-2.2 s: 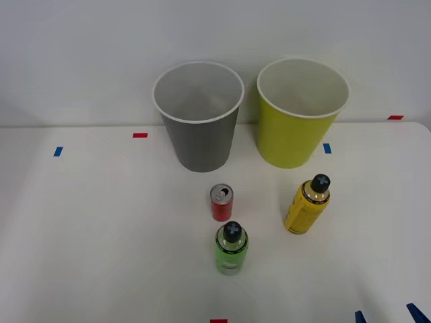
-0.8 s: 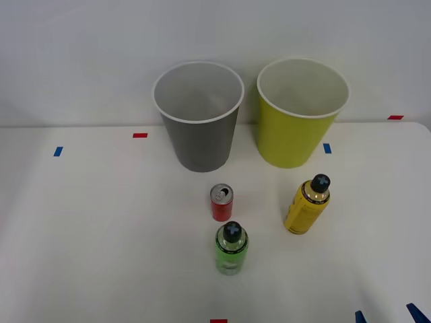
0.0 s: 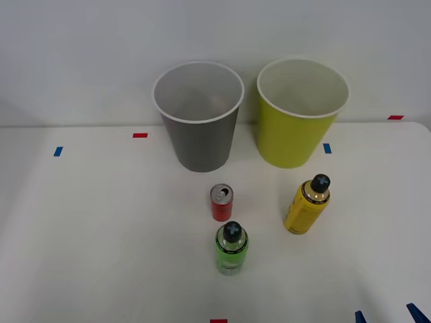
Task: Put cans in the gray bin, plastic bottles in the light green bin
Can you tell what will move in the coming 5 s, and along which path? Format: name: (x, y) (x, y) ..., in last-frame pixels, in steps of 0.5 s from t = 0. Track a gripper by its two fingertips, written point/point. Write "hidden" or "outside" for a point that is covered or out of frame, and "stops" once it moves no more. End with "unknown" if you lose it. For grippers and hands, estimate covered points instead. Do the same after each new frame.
robot's right gripper: (362, 318)/(409, 311) (362, 318)/(409, 311) (355, 322)/(400, 316) (353, 322)/(404, 318) (341, 300)/(389, 297) (317, 262)/(359, 258) (298, 236)/(336, 233) (288, 210)/(323, 208) (287, 196)/(322, 195) (281, 190)/(323, 189) (280, 189)/(322, 188)

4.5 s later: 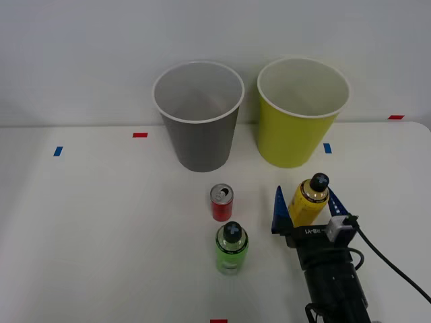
yellow plastic bottle with black cap: (307, 204) (307, 204) (307, 204) (307, 204) (307, 204) (306, 202) (310, 200) (323, 193) (340, 145) (349, 78) (347, 47)
robot's right gripper: (281, 190)/(323, 189) (280, 189)/(322, 188) (278, 189)/(320, 187) (278, 189)/(320, 188) (279, 189)/(321, 188) (290, 185)/(309, 184) (300, 184)/(309, 183) (319, 182)/(329, 182) (325, 125)/(335, 126) (335, 46)/(344, 50) (338, 15)/(346, 19)

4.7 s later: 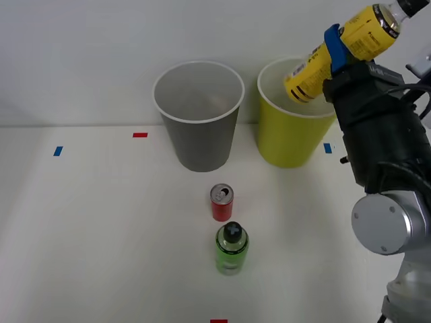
yellow plastic bottle with black cap: (352, 48) (343, 45) (335, 42) (327, 45) (316, 74) (306, 103) (301, 117) stops
robot's right gripper: (339, 25)/(348, 29) (334, 12)/(343, 16) (327, 21)/(336, 23) (318, 22)/(334, 27) (303, 18)/(344, 31) (303, 17)/(344, 31) (303, 17)/(343, 31) (321, 20)/(358, 38) (327, 85)/(366, 96) (327, 158)/(374, 160) (348, 216)/(402, 215)

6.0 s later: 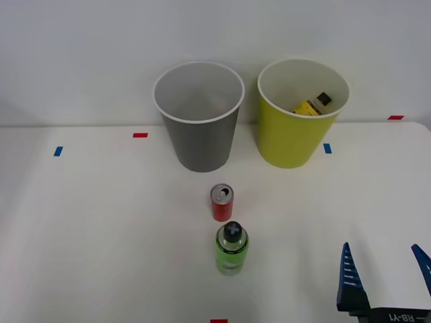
robot's right gripper: (350, 249)/(413, 251) (361, 288)/(417, 290) outside outside outside outside outside stops

